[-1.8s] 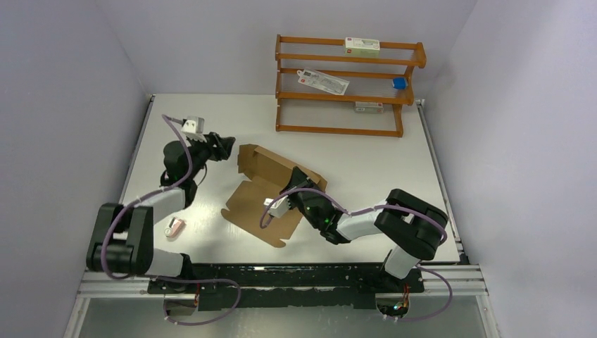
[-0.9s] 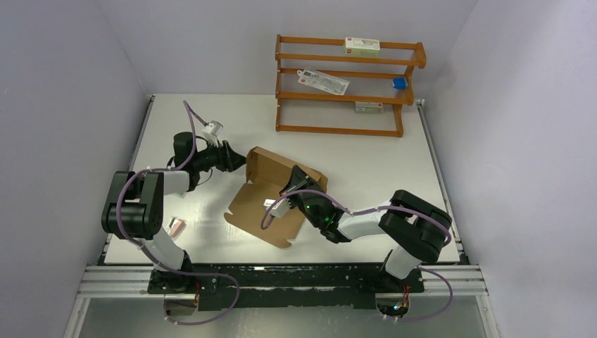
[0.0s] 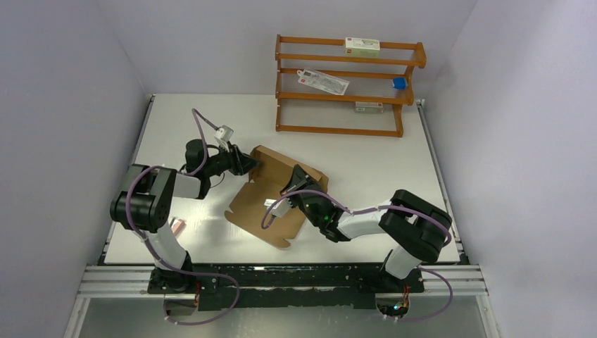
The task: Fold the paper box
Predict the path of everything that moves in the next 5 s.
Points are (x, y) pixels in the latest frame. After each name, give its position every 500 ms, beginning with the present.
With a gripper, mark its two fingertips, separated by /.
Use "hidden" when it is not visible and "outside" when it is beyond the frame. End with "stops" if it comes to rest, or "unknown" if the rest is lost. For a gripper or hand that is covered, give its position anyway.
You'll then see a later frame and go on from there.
brown cardboard box: (276, 196) (276, 196) (275, 196) (275, 195) (276, 197) (276, 197) (275, 197) (273, 195) (270, 193) (266, 213) (268, 227)
robot's left gripper: (256, 160)/(261, 163) (251, 157)/(262, 161) (226, 148)/(238, 151) (227, 157)/(237, 157) (245, 158)/(252, 161) (253, 157)/(259, 161) (257, 156)/(262, 160) (262, 155)/(265, 158) (266, 154)/(270, 157) (266, 161)/(271, 164) (263, 175)/(269, 178)
robot's right gripper: (294, 166)/(294, 166) (294, 166)/(294, 166) (294, 166)/(294, 166) (293, 167)/(293, 166) (293, 166)/(293, 166) (295, 167)/(295, 167) (296, 167)/(296, 167) (296, 168)/(296, 168) (297, 170)/(297, 170) (298, 179)/(298, 177) (292, 163)/(298, 155)

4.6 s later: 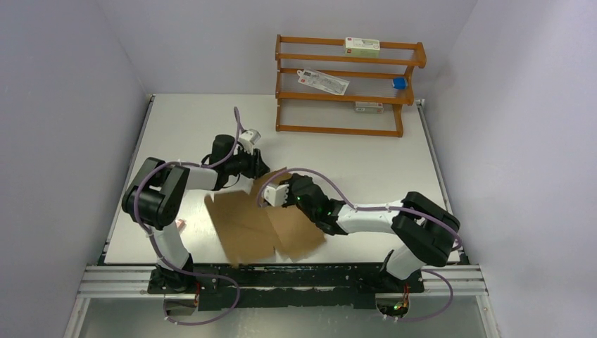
brown cardboard box: (265, 221) (269, 230) (269, 230) (273, 224) (278, 218) (282, 211) (292, 196) (295, 203) (296, 197) (295, 189) (299, 191)
robot's left gripper: (265, 168)/(271, 170) (263, 173)/(269, 176) (263, 172)/(270, 175) (263, 172)/(271, 175) (257, 166)/(265, 167) (247, 165)/(256, 165) (244, 159)/(252, 158) (240, 160)/(248, 160) (245, 159)/(251, 159) (250, 157)/(255, 158) (251, 168)/(256, 170)
robot's right gripper: (293, 177)/(294, 174) (295, 164)/(303, 155) (304, 195)/(313, 190) (307, 202)/(310, 200) (302, 182)/(302, 182) (301, 171)/(301, 170) (299, 153)/(299, 153) (289, 164)/(289, 164) (284, 164)/(284, 164) (284, 157)/(284, 157) (288, 160)/(288, 160)

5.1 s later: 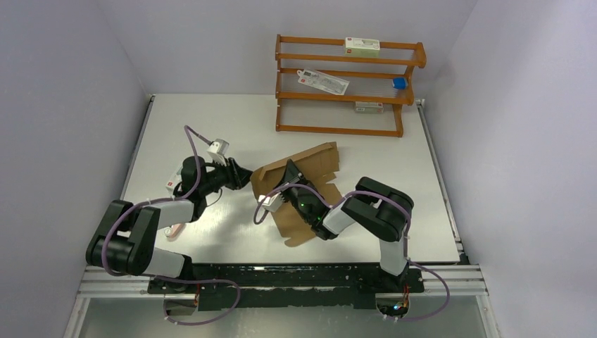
brown cardboard box: (300, 191) (305, 190) (303, 188) (301, 185) (306, 191) (302, 198) (304, 199) (305, 201) (305, 201) (300, 202) (297, 207)
robot's left gripper: (250, 172)/(256, 174) (251, 181)/(258, 183) (249, 170)/(257, 170) (255, 170)/(259, 169) (255, 173)/(261, 171) (248, 163)/(256, 161) (244, 165)/(254, 162) (246, 169)/(256, 167) (249, 169)/(259, 167) (253, 169)/(262, 167) (256, 156)/(265, 155)
robot's right gripper: (288, 161)/(288, 160) (289, 162)/(289, 162) (286, 152)/(286, 152) (287, 153)/(287, 152) (287, 155)/(287, 155) (289, 155)/(290, 152) (300, 161)/(302, 155) (308, 167)/(316, 146) (308, 165)/(311, 155) (310, 164)/(310, 164) (309, 166)/(309, 165)

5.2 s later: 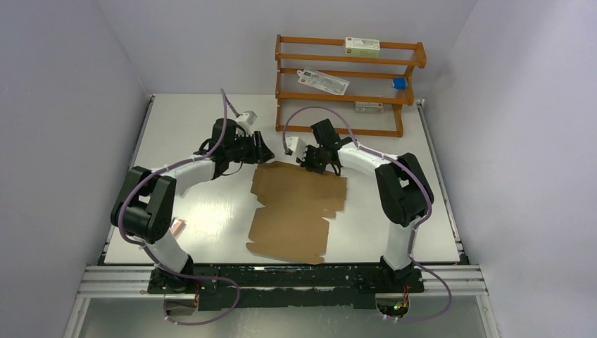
brown cardboard box: (296, 210) (292, 203) (291, 191) (291, 180) (292, 178) (299, 183) (303, 187) (304, 190) (304, 191) (302, 188) (299, 180)
robot's left gripper: (265, 155)/(273, 155) (268, 160)/(276, 160) (266, 155)/(275, 155) (228, 137)/(238, 136) (246, 152)/(252, 151) (257, 153)/(263, 153) (258, 158)/(266, 158) (259, 167)/(265, 165) (257, 171)/(264, 170) (259, 160)/(266, 160) (258, 155)/(265, 156)
robot's right gripper: (308, 169)/(308, 169) (304, 163)/(304, 163) (303, 156)/(303, 156) (303, 141)/(304, 141) (299, 138)/(299, 138) (299, 142)/(299, 142) (300, 143)/(300, 143) (299, 147)/(299, 147) (296, 153)/(296, 153) (293, 148)/(293, 148) (293, 140)/(293, 140)

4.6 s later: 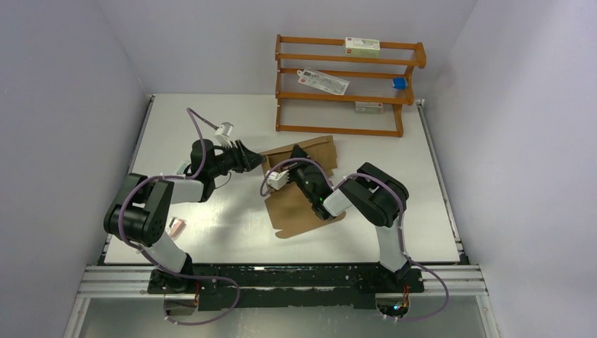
brown cardboard box: (301, 186) (298, 178) (299, 181) (298, 186) (290, 189) (284, 187) (283, 185) (281, 188) (281, 191) (284, 193) (288, 192)
robot's left gripper: (260, 158)/(266, 159) (258, 154)/(265, 155) (262, 164)/(270, 167) (261, 166)/(271, 170) (258, 163)/(267, 166) (261, 163)/(269, 166) (262, 159)/(270, 161) (261, 164)/(264, 165) (258, 170)/(258, 170) stops
robot's right gripper: (294, 146)/(294, 146) (293, 139)/(293, 139) (296, 146)/(296, 146) (298, 150)/(298, 149) (296, 155)/(296, 155) (293, 157)/(293, 156) (290, 156)/(290, 156) (290, 157)/(290, 157) (281, 156)/(281, 153) (275, 169)/(277, 158) (275, 146)/(282, 134)

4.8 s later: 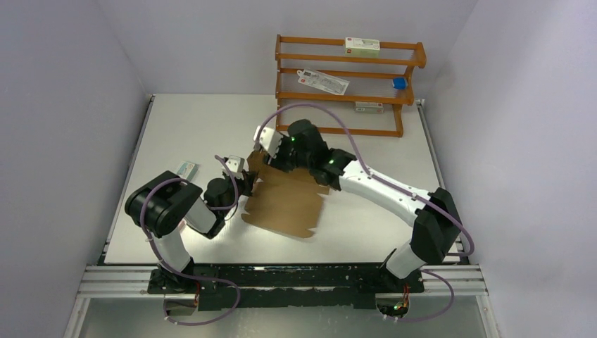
brown cardboard box: (285, 193) (292, 190) (294, 193) (293, 198) (292, 200) (291, 201) (286, 205) (279, 208) (275, 211) (272, 211) (269, 210)
robot's right gripper: (271, 159)/(275, 146) (277, 146)/(284, 138) (282, 153)/(288, 146) (289, 149)/(296, 141) (292, 151)/(300, 146) (291, 160)/(298, 153) (287, 168)/(293, 161) (283, 169)/(291, 164) (279, 171)/(287, 166) (275, 175)/(284, 170) (273, 175)/(283, 169)

